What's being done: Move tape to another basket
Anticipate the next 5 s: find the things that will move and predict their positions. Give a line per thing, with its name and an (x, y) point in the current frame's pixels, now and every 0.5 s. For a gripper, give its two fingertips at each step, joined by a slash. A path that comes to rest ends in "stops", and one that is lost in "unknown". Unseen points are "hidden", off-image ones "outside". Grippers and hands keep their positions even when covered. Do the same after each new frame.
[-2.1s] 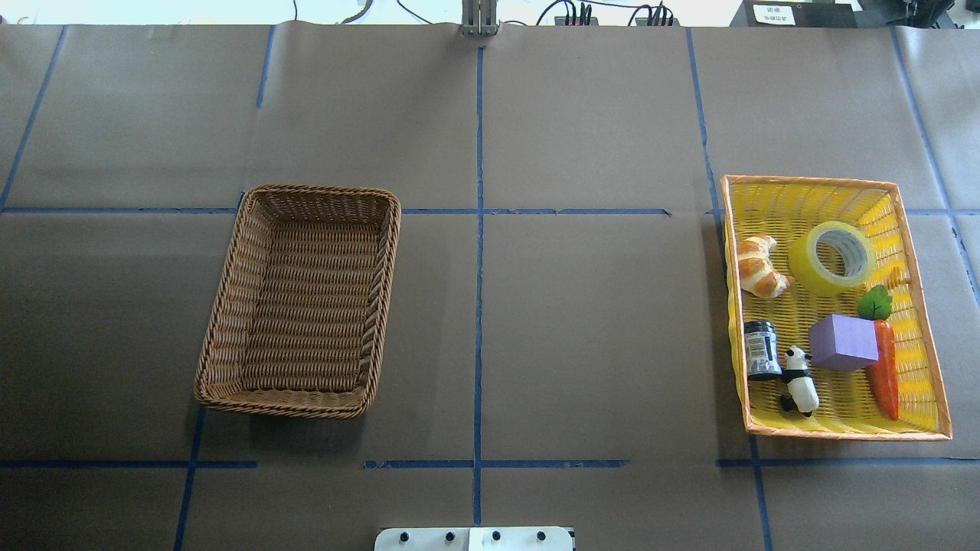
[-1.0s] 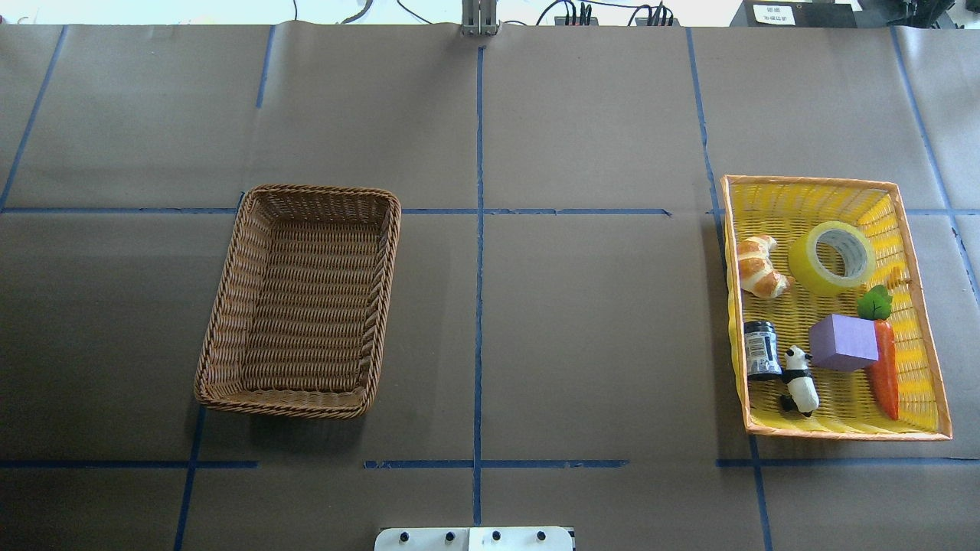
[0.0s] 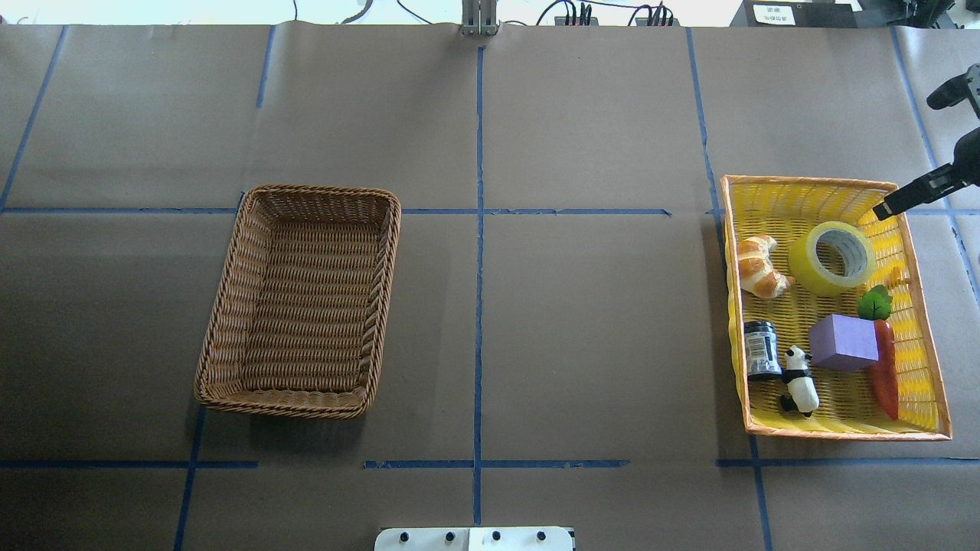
yellow tape roll: (833, 257) (833, 257) (833, 257) (833, 257) (828, 250) (822, 242) (796, 217) (756, 194) (712, 183) (684, 183) (664, 195)
robot's left gripper: outside outside outside outside outside outside outside outside outside outside/(34, 211) (136, 211)/(167, 205)
robot's right gripper: (876, 215)/(921, 195) (832, 233)/(875, 211) (834, 247)/(876, 226) (828, 254)/(865, 235) (834, 251)/(846, 244) (834, 243)/(843, 239) (811, 216)/(820, 214) (775, 189)/(785, 189) (728, 189)/(736, 191) (695, 192)/(702, 196) (673, 205)/(679, 208)

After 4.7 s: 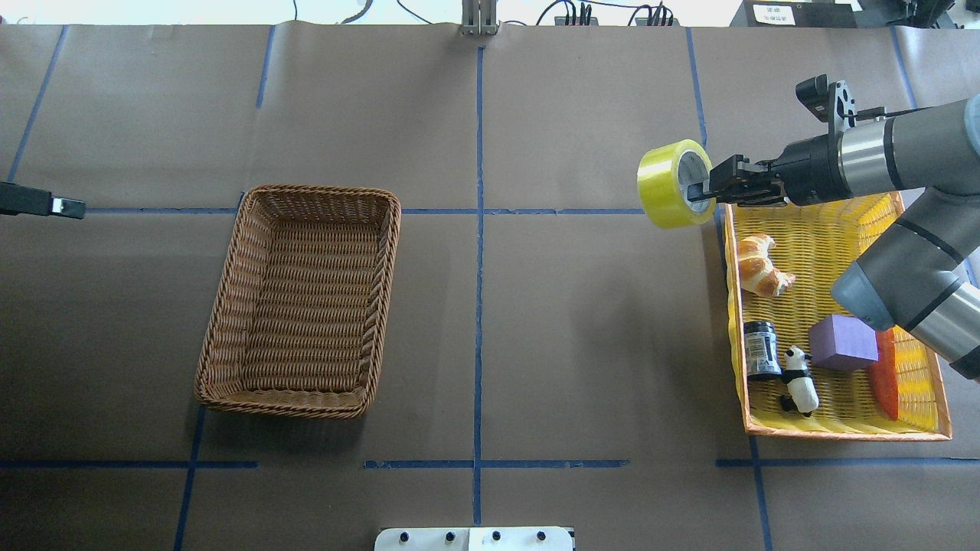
yellow tape roll: (675, 184) (653, 202) (607, 223) (569, 273) (532, 322) (515, 339) (495, 347) (476, 354) (466, 358) (465, 364) (467, 379)
robot's left gripper: (44, 207)/(82, 212) (182, 216)/(212, 204) (285, 240)/(314, 219) (356, 256)/(367, 220) (414, 297)/(421, 260) (437, 322)/(447, 287) (457, 344)/(468, 311) (471, 358)/(484, 325) (475, 360)/(488, 328) (500, 363)/(505, 354) (502, 367)/(506, 360)
robot's right gripper: (687, 195)/(694, 199) (663, 211)/(669, 214) (613, 232)/(618, 235) (565, 279)/(568, 282) (534, 324)/(535, 325) (515, 342)/(516, 343) (493, 348)/(494, 350) (475, 355)/(476, 357) (464, 361)/(466, 362) stops

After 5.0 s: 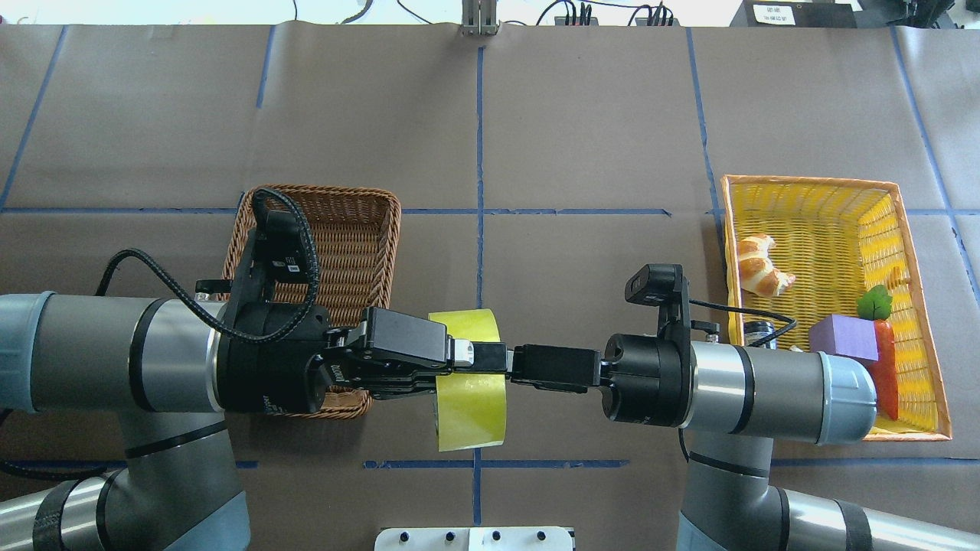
yellow tape roll: (467, 380) (460, 378) (441, 345) (419, 308) (384, 283) (341, 293) (298, 302) stops
robot's left gripper: (502, 367)/(506, 360) (498, 367)/(501, 360) (468, 317)/(470, 308) (452, 292)/(456, 284) (417, 272)/(425, 266) (366, 277)/(376, 274) (332, 295)/(343, 292) (292, 300)/(323, 299) (208, 257)/(265, 272) outside/(38, 225) outside
robot's right gripper: (466, 357)/(469, 362) (480, 350)/(483, 358) (499, 319)/(514, 329) (553, 236)/(592, 260) (618, 220)/(673, 232) (728, 219)/(789, 209) (861, 222)/(920, 197) (958, 232)/outside outside outside outside

